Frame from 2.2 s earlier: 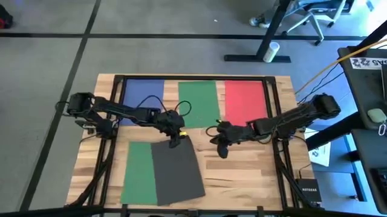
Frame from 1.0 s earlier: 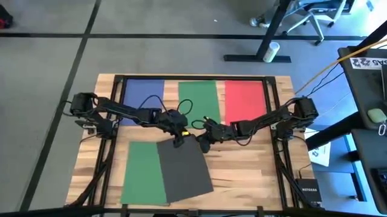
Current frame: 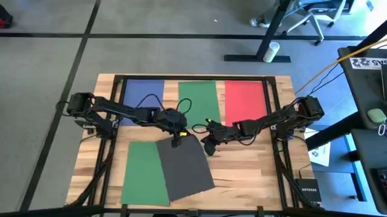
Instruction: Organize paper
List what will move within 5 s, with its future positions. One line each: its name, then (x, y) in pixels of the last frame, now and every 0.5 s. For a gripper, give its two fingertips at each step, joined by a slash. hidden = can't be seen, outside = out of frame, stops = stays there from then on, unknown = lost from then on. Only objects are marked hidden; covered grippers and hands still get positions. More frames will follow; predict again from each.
dark gray paper sheet: (184, 167) (182, 172) (181, 174) (181, 174) (181, 174) (182, 174) (189, 172) (195, 168) (199, 164) (202, 164) (215, 165)
left gripper: (184, 136)/(182, 137) (187, 141)/(185, 141) (185, 144)/(183, 144) (182, 146)/(179, 146) (179, 146)/(177, 146) (177, 145)/(175, 145) (178, 145)/(176, 145) (180, 143)/(177, 143) (181, 140)/(178, 140) (181, 135)/(179, 135) (181, 134)/(179, 134)
right gripper: (201, 140)/(203, 142) (202, 143)/(204, 144) (200, 146)/(202, 148) (197, 149)/(199, 151) (197, 149)/(199, 151) (199, 149)/(201, 151) (204, 148)/(206, 150) (204, 143)/(206, 146) (204, 141)/(206, 143) (206, 149)/(208, 150) (214, 150)/(216, 152)

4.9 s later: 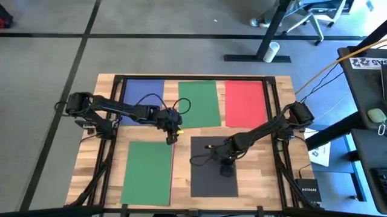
dark gray paper sheet: (213, 166) (218, 165) (218, 165) (218, 165) (218, 165) (221, 168) (228, 170) (237, 165) (242, 163) stops
right gripper: (213, 150)/(215, 152) (215, 148)/(217, 149) (215, 139)/(218, 139) (214, 139)/(216, 140) (219, 146)/(221, 146) (226, 153)/(228, 153) (231, 157)/(234, 157) (236, 155)/(239, 155) (243, 159)/(245, 159) (233, 168)/(235, 167) (224, 174)/(226, 173)

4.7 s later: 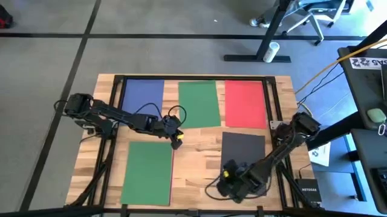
dark gray paper sheet: (243, 163) (243, 163) (244, 163) (244, 163) (249, 164) stops
right gripper: (224, 171)/(227, 171) (223, 175)/(226, 174) (228, 178)/(230, 177) (235, 180)/(238, 179) (241, 182)/(244, 181) (230, 183)/(232, 182) (216, 180)/(218, 180) (217, 182)/(219, 181) (218, 183)/(220, 182) (219, 184)/(221, 183) (221, 186)/(223, 185)

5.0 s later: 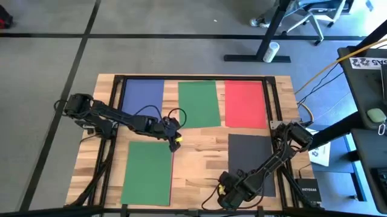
left gripper: (181, 141)/(179, 142) (181, 141)/(179, 142) (181, 141)/(179, 142) (180, 143)/(177, 144) (172, 152)/(168, 151) (172, 150)/(167, 149) (172, 148)/(166, 147) (174, 147)/(166, 146) stops
right gripper: (221, 186)/(223, 185) (222, 187)/(224, 186) (223, 188)/(226, 188) (221, 188)/(224, 187) (209, 177)/(211, 177) (206, 170)/(208, 170) (203, 163)/(206, 163) stops

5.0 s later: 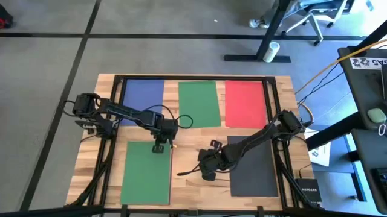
green paper sheet: (147, 172) (147, 172) (147, 172) (147, 172) (149, 170) (148, 170) (148, 171) (148, 171) (148, 170) (153, 163) (159, 155)
pink paper sheet: (148, 172) (148, 172) (148, 172) (148, 172) (149, 170) (149, 170) (149, 171) (149, 171) (149, 170) (157, 166) (166, 161)
left gripper: (176, 146)/(166, 145) (177, 146)/(166, 145) (176, 146)/(166, 145) (176, 146)/(166, 145) (176, 146)/(166, 144) (177, 146)/(166, 144) (178, 145)/(166, 144) (178, 146)/(167, 144) (177, 147)/(168, 144) (181, 140)/(172, 138) (187, 132)/(178, 130)

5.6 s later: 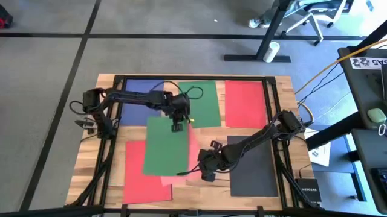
green paper sheet: (167, 145) (166, 153) (164, 159) (164, 159) (164, 159) (164, 159) (164, 160) (169, 152) (177, 137) (181, 129) (186, 121)
left gripper: (193, 121)/(184, 121) (190, 129)/(181, 128) (188, 134)/(180, 133) (190, 131)/(182, 131) (190, 130)/(183, 131) (190, 131)/(183, 131) (190, 132)/(184, 132) (193, 124)/(187, 125) (197, 111)/(192, 112) (199, 103)/(194, 105) (201, 95)/(197, 97)
right gripper: (202, 162)/(204, 163) (201, 163)/(204, 163) (201, 163)/(203, 164) (201, 163)/(203, 164) (201, 163)/(203, 164) (201, 163)/(203, 164) (201, 163)/(203, 164) (201, 163)/(203, 164) (201, 163)/(203, 163) (205, 157)/(207, 158) (209, 151)/(212, 152)

